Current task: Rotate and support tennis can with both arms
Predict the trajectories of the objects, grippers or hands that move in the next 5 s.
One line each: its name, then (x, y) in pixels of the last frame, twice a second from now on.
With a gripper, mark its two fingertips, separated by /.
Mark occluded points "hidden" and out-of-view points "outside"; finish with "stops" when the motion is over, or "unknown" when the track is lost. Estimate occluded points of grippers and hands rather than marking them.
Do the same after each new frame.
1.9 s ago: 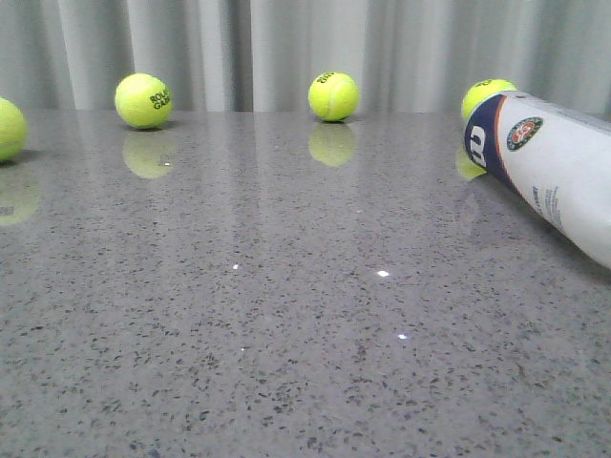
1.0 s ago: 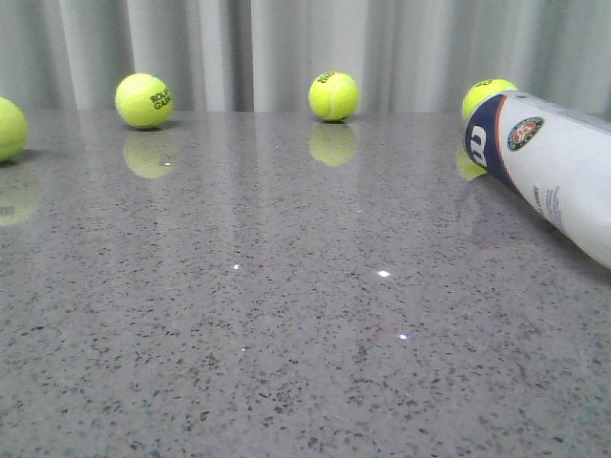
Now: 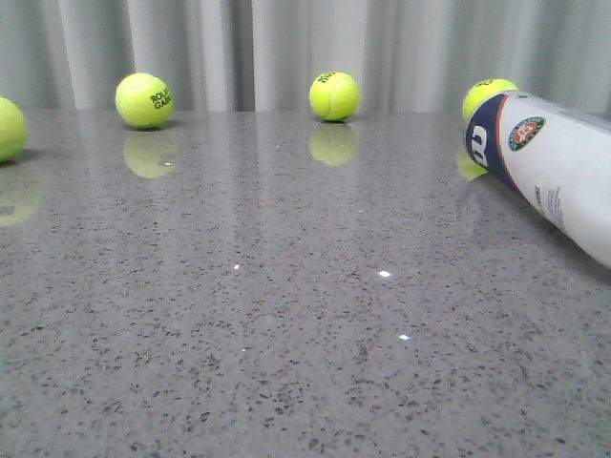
white and blue tennis can: (558, 172) (558, 172) (558, 172) (558, 172) (559, 172) (530, 137) (433, 128) (368, 148) (355, 159) (350, 158) (349, 156)
robot's right gripper: outside outside outside outside (539, 138)/outside (536, 124)/(603, 142) (397, 100)/(432, 98) (365, 157)/(362, 132) (362, 162)/(357, 130) (355, 141)/(350, 108) (348, 47)/(348, 46)

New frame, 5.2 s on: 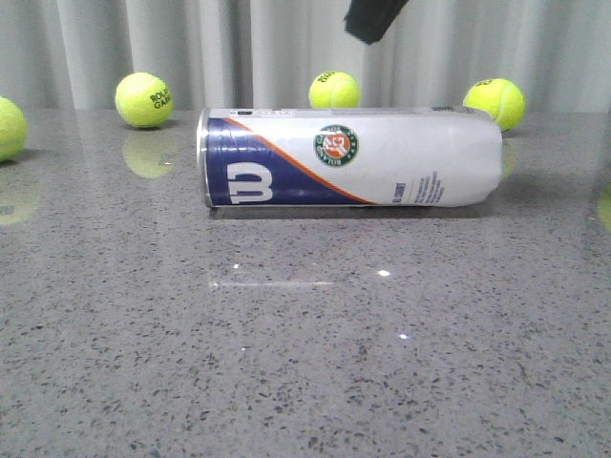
white and blue tennis can: (349, 157) (352, 167) (350, 165) (349, 161) (347, 156) (349, 162) (349, 160) (348, 156) (349, 156) (357, 149) (354, 130)
robot's left gripper: outside outside outside outside outside outside outside (93, 130)/(132, 67) (209, 145)/(243, 84) (243, 119)/(254, 87) (256, 83)/(257, 80)
robot's right gripper: (364, 17)/(364, 17) (494, 11)/(494, 11) outside outside outside stops

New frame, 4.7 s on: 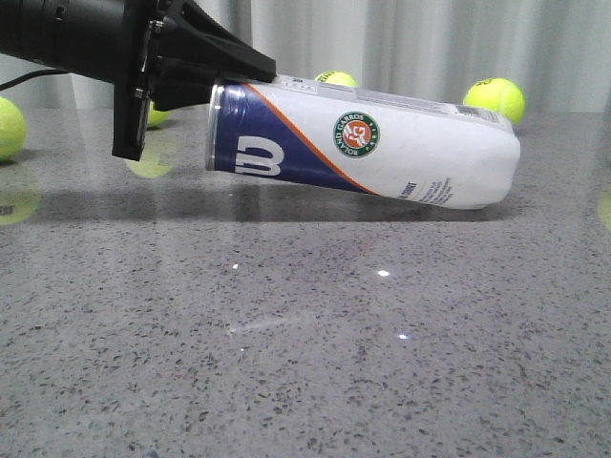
white and blue tennis can: (363, 142) (347, 121) (286, 38) (243, 10) (228, 25) (212, 41) (196, 57) (189, 51) (200, 48) (210, 50) (210, 50)
robot's left gripper: (251, 98)/(255, 86) (247, 57)/(248, 53) outside outside outside outside outside outside outside outside outside

